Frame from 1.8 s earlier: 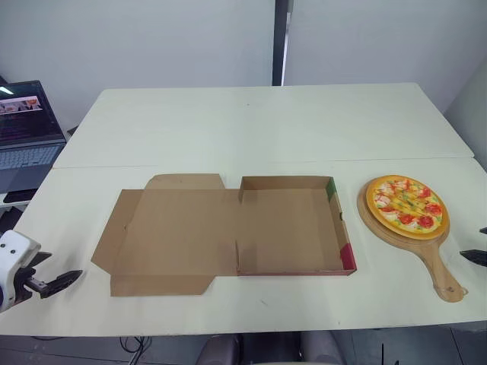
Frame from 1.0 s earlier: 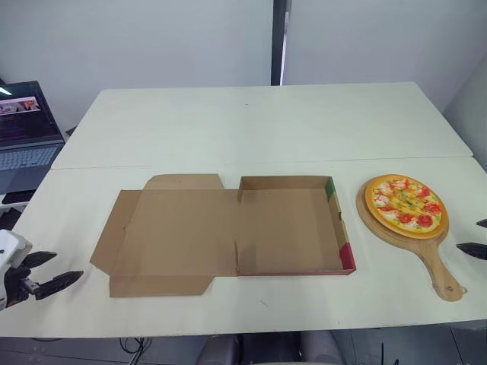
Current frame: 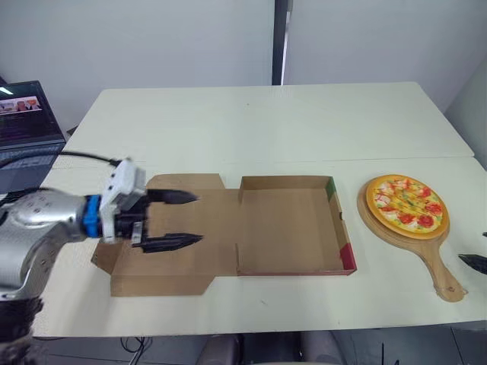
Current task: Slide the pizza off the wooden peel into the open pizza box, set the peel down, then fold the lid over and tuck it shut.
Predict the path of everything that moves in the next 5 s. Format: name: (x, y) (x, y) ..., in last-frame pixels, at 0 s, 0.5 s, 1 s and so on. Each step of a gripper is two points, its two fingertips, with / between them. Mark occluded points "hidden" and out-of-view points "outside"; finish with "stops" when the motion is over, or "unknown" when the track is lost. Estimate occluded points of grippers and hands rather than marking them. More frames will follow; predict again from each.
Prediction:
toy pizza: (407, 206) (407, 206) (406, 204) (400, 199) (407, 187) (409, 158) (353, 159) (314, 169) (319, 169) (313, 182) (288, 219)
wooden pizza peel: (410, 227) (410, 227) (409, 224) (404, 219) (410, 207) (412, 179) (363, 173) (330, 175) (338, 172) (343, 167) (344, 161)
left gripper: (199, 198)/(204, 237) (251, 188)/(246, 239) (265, 183)/(260, 235) (258, 181)/(256, 232) (237, 176)/(239, 221) (211, 169)/(219, 212) (196, 180)/(205, 223) (195, 192)/(204, 236) (208, 197)/(216, 241) (215, 199)/(222, 244) (214, 198)/(222, 243)
right gripper: (482, 234)/(458, 255) (465, 246)/(435, 260) (441, 249)/(422, 256) (425, 249)/(418, 253) (430, 238)/(425, 240) (434, 211)/(429, 214) (400, 190)/(394, 201) (378, 176)/(373, 194) (385, 170)/(382, 188) (391, 164)/(387, 182) (393, 159)/(390, 177)

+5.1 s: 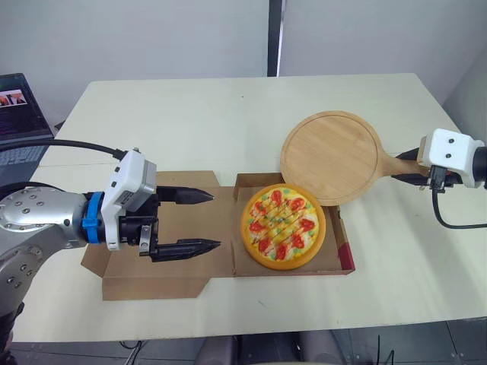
wooden pizza peel: (345, 160) (367, 176) (390, 193) (412, 210) stops
left gripper: (214, 198)/(221, 243) (222, 196)/(229, 241) (230, 194)/(237, 240) (237, 192)/(244, 239) (244, 180)/(253, 225) (225, 189)/(234, 230) (171, 228)/(173, 262) (116, 267)/(112, 293) (121, 276)/(122, 303) (124, 264)/(128, 295) (129, 270)/(131, 282)
right gripper: (393, 158)/(390, 176) (405, 186)/(401, 198) (416, 213)/(411, 221) (428, 240)/(422, 243) (447, 233)/(424, 240) (432, 221)/(405, 235) (366, 202)/(351, 227) (301, 183)/(297, 219) (285, 178)/(285, 219) (271, 182)/(277, 225) (268, 182)/(275, 226)

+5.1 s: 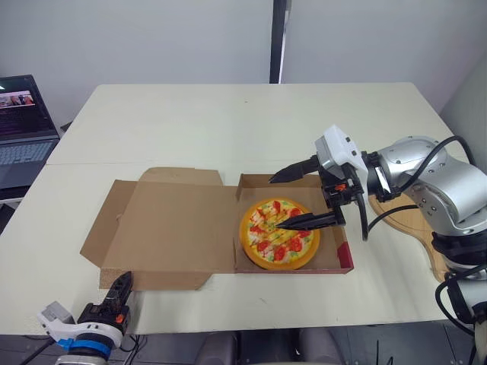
toy pizza: (278, 233) (275, 233) (263, 233) (251, 229) (250, 231) (248, 233) (237, 232) (235, 229) (232, 225) stops
cardboard pizza box: (217, 228) (212, 224) (198, 209) (205, 191) (237, 184) (245, 182) (247, 180) (247, 173) (245, 162) stops
left gripper: (131, 271)/(132, 279) (124, 262)/(126, 268) (106, 226)/(107, 231) (114, 181)/(114, 185) (162, 133)/(160, 137) (181, 123)/(180, 126) (194, 117)/(192, 120) (193, 108)/(191, 112) (186, 99)/(185, 103) stops
right gripper: (269, 182)/(275, 226) (280, 174)/(284, 212) (317, 158)/(312, 170) (317, 184)/(317, 187) (317, 214)/(317, 217) (324, 240)/(324, 243) (305, 241)/(305, 244) (317, 203)/(308, 215) (330, 153)/(307, 175) (325, 116)/(302, 129) (314, 102)/(302, 108)

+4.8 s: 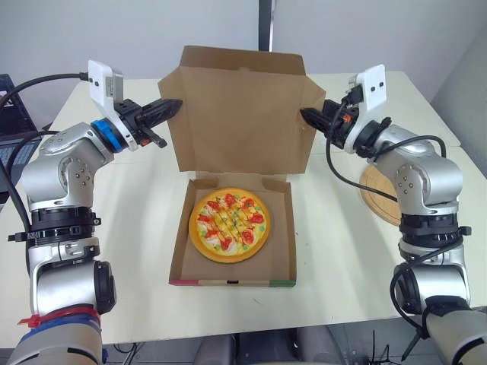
toy pizza: (229, 224) (232, 221) (237, 206) (239, 206) (239, 207) (238, 209) (236, 212) (235, 213) (237, 214) stops
wooden pizza peel: (406, 208) (406, 208) (402, 205) (402, 205) (401, 206) (399, 206) (396, 208) (396, 208) (400, 211) stops
cardboard pizza box: (243, 163) (243, 160) (245, 145) (245, 156) (245, 169) (242, 187) (239, 204) (236, 215) (239, 218) (242, 219) (244, 219)
left gripper: (183, 101)/(181, 104) (188, 99)/(186, 102) (189, 88)/(188, 92) (191, 103)/(190, 107) (191, 120)/(190, 124) (187, 141)/(186, 145) (181, 167)/(183, 171) (173, 183)/(176, 187) (174, 190)/(176, 194) (177, 193)/(179, 197) (177, 195)/(183, 201)
right gripper: (318, 102)/(300, 110) (307, 102)/(304, 104) (308, 87)/(307, 89) (310, 103)/(308, 105) (309, 121)/(306, 123) (304, 142)/(302, 145) (298, 164)/(295, 167) (294, 185)/(292, 188) (302, 206)/(290, 212) (322, 198)/(308, 204) (327, 170)/(322, 174)

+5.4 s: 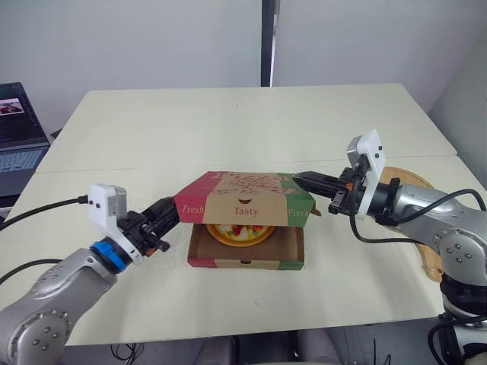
left gripper: (174, 198)/(188, 208) (166, 184)/(175, 190) (200, 183)/(202, 186) (226, 200)/(227, 203) (231, 207)/(231, 211) (235, 215)/(236, 218) (237, 218)/(238, 222) stops
right gripper: (294, 176)/(292, 179) (291, 184)/(290, 187) (306, 183)/(305, 186) (313, 190)/(311, 193) (309, 207)/(307, 212) (305, 225)/(302, 230) (296, 227)/(288, 248) (287, 219)/(273, 258) (306, 219)/(293, 251) (311, 230)/(303, 248) (295, 245)/(294, 249)

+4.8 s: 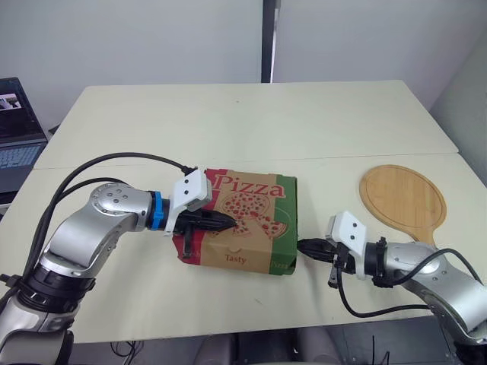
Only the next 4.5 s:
right gripper: (298, 243)/(297, 246) (291, 249)/(290, 254) (285, 239)/(281, 255) (279, 230)/(272, 255) (273, 221)/(263, 256) (274, 217)/(265, 253) (276, 214)/(267, 250) (282, 215)/(273, 249) (295, 220)/(285, 252) (306, 225)/(294, 255)

